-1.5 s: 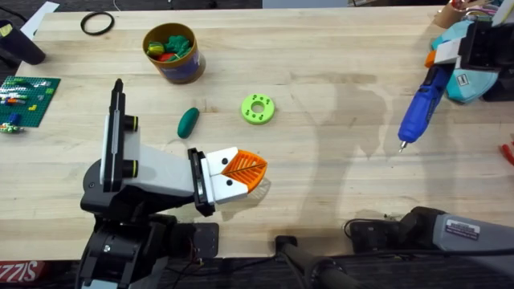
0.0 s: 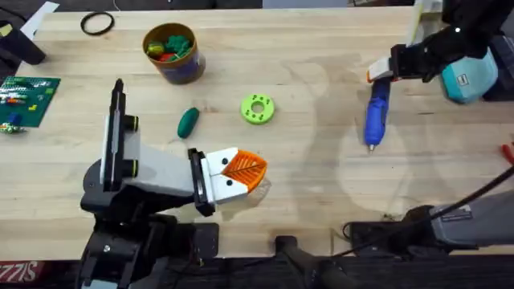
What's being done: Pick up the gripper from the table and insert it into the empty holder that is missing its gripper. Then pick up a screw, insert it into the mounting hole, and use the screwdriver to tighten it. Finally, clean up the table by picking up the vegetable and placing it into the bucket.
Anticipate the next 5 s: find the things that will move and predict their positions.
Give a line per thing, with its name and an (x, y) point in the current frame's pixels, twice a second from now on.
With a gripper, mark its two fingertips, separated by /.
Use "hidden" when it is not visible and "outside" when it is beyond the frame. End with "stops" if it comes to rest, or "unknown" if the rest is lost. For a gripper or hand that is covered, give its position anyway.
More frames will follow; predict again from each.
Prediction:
blue electric screwdriver: (378, 104) (374, 103) (370, 102) (371, 102) (369, 102) (369, 102) (394, 83) (350, 96) (282, 47) (245, 55) (226, 52)
robot's right gripper: (374, 79)/(387, 78) (364, 85)/(396, 85) (356, 85)/(390, 89) (354, 89)/(388, 93) (368, 95)/(368, 95) (371, 95)/(371, 95) (393, 70)/(393, 70) (346, 80)/(346, 80) (269, 14)/(269, 14) (221, 40)/(221, 40) (201, 36)/(201, 36)

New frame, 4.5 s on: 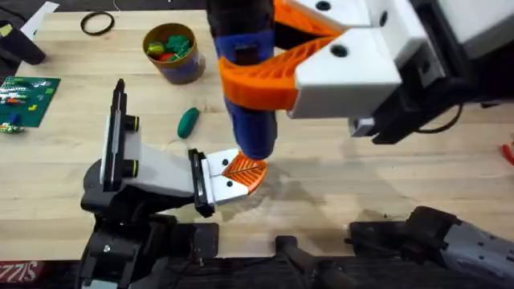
blue electric screwdriver: (245, 55) (226, 52) (216, 59) (206, 66) (196, 73) (190, 79) (188, 82) (188, 83) (187, 88) stops
robot's right gripper: (221, 40)/(221, 40) (201, 36)/(201, 36) (182, 61)/(182, 61) (183, 73)/(183, 73) (183, 79)/(183, 79) (174, 81)/(174, 81) (177, 87)/(177, 87) (177, 87)/(177, 87) (177, 91)/(177, 91) stops

